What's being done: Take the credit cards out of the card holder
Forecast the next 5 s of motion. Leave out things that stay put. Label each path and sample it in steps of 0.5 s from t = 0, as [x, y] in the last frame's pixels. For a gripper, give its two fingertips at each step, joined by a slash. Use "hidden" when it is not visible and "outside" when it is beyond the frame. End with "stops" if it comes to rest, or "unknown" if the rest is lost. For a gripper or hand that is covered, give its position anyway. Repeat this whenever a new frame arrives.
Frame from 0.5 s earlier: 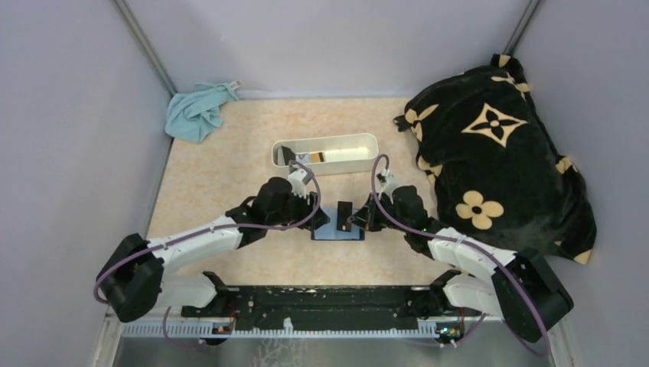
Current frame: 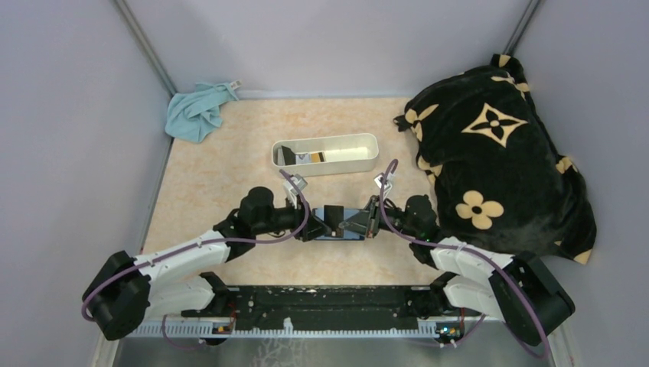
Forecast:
black credit card: [334, 220] [322, 190] [311, 160] [296, 137] [289, 151] [290, 154] [305, 156] [312, 157] stops
robot's left gripper: [324, 222]/[331, 229] [330, 223]/[330, 223] [318, 190]/[318, 190] [297, 136]/[297, 136] [290, 151]/[290, 151] [285, 155]/[285, 155] [284, 156]/[287, 156] [284, 151]/[284, 151] [281, 148]/[281, 148] [283, 154]/[283, 154] [287, 157]/[288, 157]

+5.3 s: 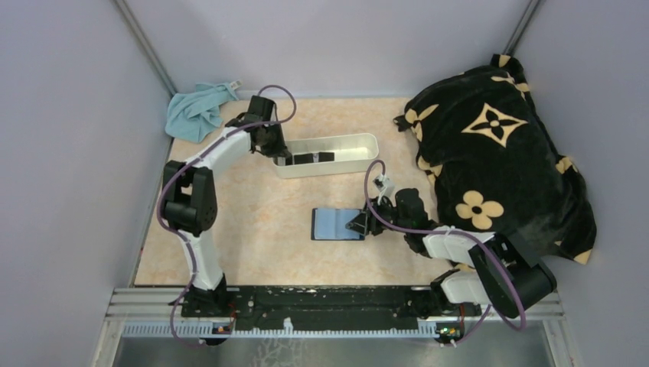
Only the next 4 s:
robot's left gripper: [284, 154]/[287, 153] [285, 136]/[289, 136] [267, 178]/[288, 175] [257, 193]/[278, 187] [259, 195]/[280, 190] [263, 193]/[284, 188] [266, 193]/[287, 189] [266, 192]/[288, 187] [267, 187]/[288, 182]
robot's right gripper: [348, 224]/[352, 223] [345, 217]/[357, 213] [319, 219]/[342, 208] [318, 232]/[342, 221] [331, 226]/[333, 225] [330, 222]/[352, 216] [348, 225]/[363, 222] [344, 221]/[362, 217] [360, 205]/[381, 204]

